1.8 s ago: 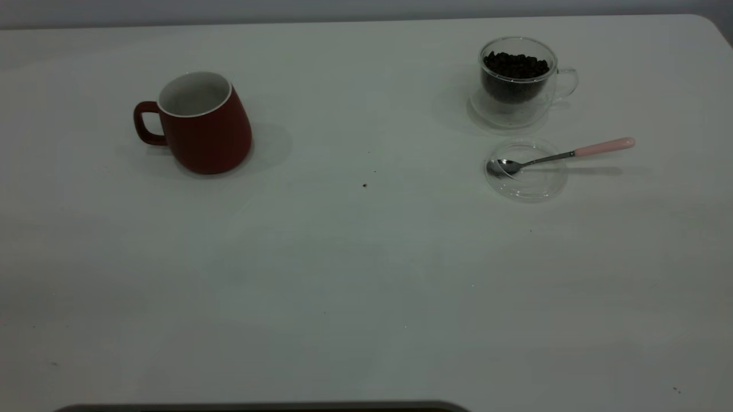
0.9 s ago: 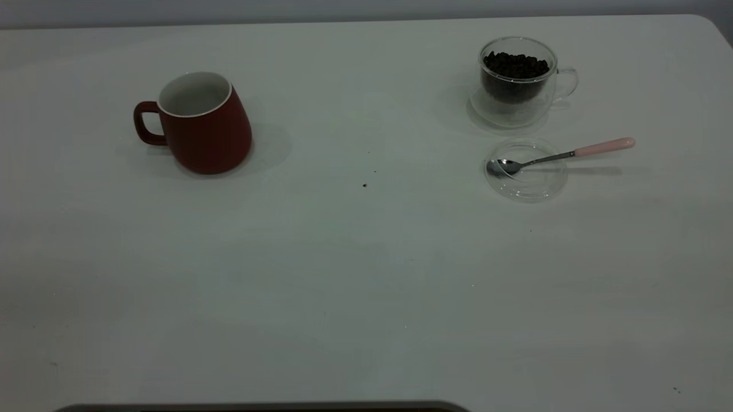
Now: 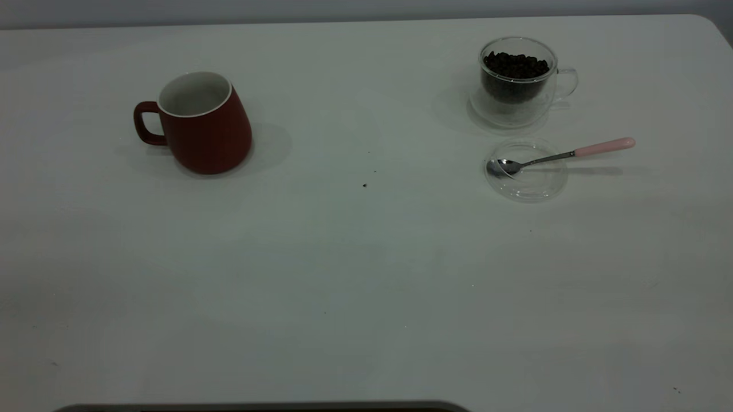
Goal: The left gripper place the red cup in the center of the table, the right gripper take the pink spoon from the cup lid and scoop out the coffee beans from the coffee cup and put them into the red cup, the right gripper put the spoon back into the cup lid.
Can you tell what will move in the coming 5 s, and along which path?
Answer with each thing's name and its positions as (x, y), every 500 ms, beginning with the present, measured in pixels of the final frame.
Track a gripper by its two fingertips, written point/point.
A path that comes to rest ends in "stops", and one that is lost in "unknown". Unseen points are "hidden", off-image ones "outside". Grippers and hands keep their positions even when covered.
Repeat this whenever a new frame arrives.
red cup: (198, 122) (198, 122) (198, 122) (198, 122) (198, 122) (198, 122) (231, 119) (275, 118) (323, 120) stops
robot's left gripper: outside outside outside (49, 8)/(85, 25) (75, 67)/(91, 86) (129, 101)/(129, 124) (168, 113)/(166, 139) (249, 105)/(249, 133) (281, 98)/(283, 126) outside outside

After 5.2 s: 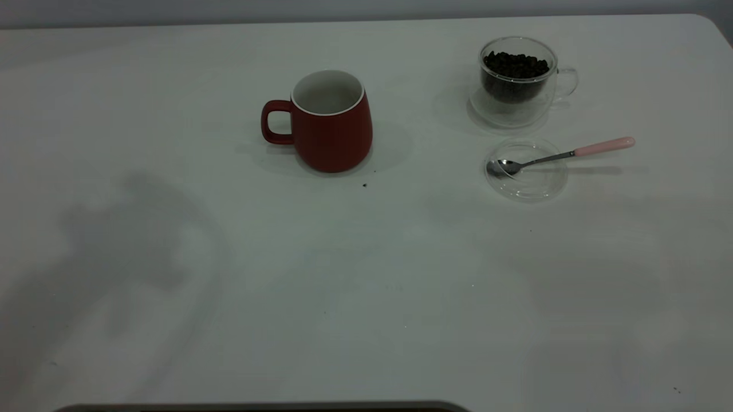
robot's right gripper: outside outside outside outside outside outside outside outside outside outside (601, 105)/(642, 121)

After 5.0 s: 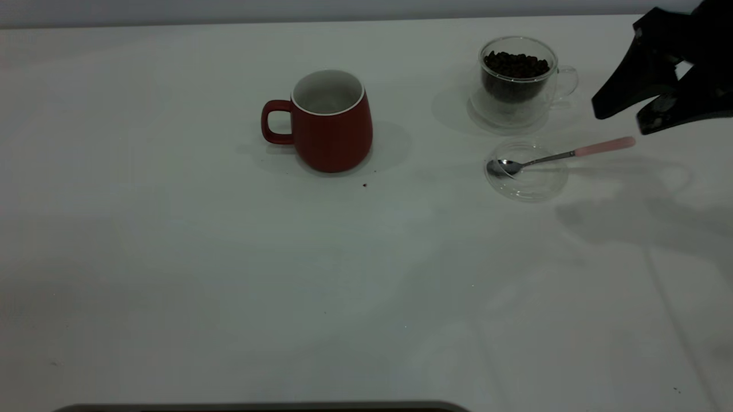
pink-handled spoon: (560, 157) (560, 157) (560, 157) (560, 157) (560, 157) (560, 157) (577, 149) (591, 59) (563, 35) (561, 53) (573, 47)
robot's right gripper: (601, 105)/(642, 121) (681, 83)/(710, 108) (643, 114)/(660, 143) (604, 128)/(619, 158) (589, 133)/(603, 161) (593, 145)/(599, 157) (615, 131)/(617, 136) (632, 6)/(634, 12) (597, 18)/(600, 23) (587, 43)/(591, 48) (609, 22)/(612, 28)

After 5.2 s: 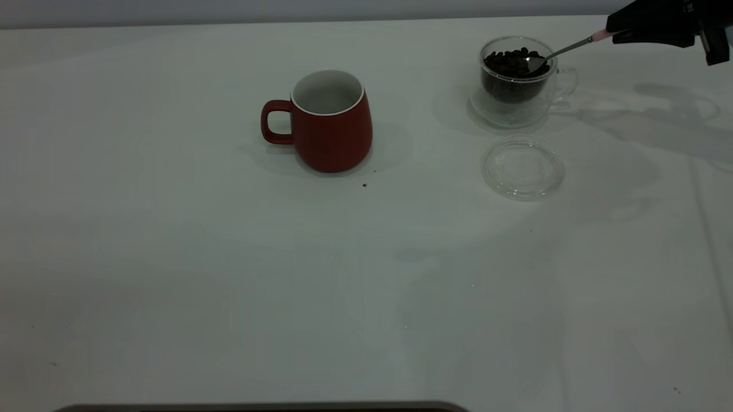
pink-handled spoon: (577, 45) (578, 39) (596, 16) (547, 15) (454, 31) (401, 53) (464, 43) (527, 32) (542, 68) (556, 106) (567, 138)
spoonful of coffee beans: (518, 63) (513, 53) (530, 22) (481, 23) (392, 46) (331, 76) hidden hidden hidden hidden hidden
robot's right gripper: (613, 29)/(616, 35) (616, 27)/(618, 35) (641, 6)/(641, 15) (586, 5)/(587, 13) (474, 16)/(476, 24) (421, 42)/(425, 48) (406, 3)/(410, 4) outside (641, 85)/(644, 90) (616, 109)/(619, 114) (600, 117)/(604, 124)

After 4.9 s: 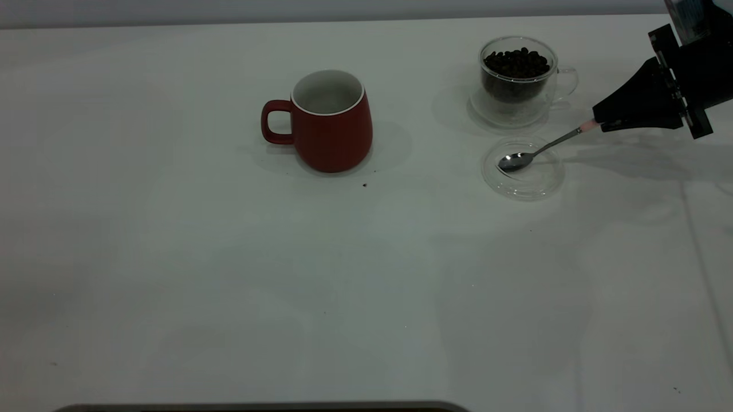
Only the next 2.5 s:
pink-handled spoon: (567, 137) (554, 145) (547, 149) stops
robot's right gripper: (600, 117)/(604, 123) (594, 116)/(607, 134) (587, 115)/(606, 129) (603, 48)/(626, 61) outside outside

